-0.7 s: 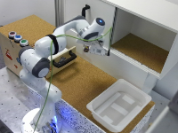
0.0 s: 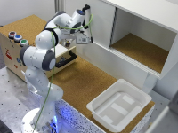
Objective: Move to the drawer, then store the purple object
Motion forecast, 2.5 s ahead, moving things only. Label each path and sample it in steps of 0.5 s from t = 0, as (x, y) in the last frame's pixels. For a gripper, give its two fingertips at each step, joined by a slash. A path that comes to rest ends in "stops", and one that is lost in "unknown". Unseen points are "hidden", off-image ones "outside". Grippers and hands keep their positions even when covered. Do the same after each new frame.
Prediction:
purple cube: (68, 44) (58, 46) (53, 51) (52, 52) stops
gripper: (72, 41)/(68, 42) (61, 43)/(57, 44) (55, 48)/(52, 49) (54, 47)/(50, 49) (55, 39)/(47, 44) (64, 42)/(53, 44)

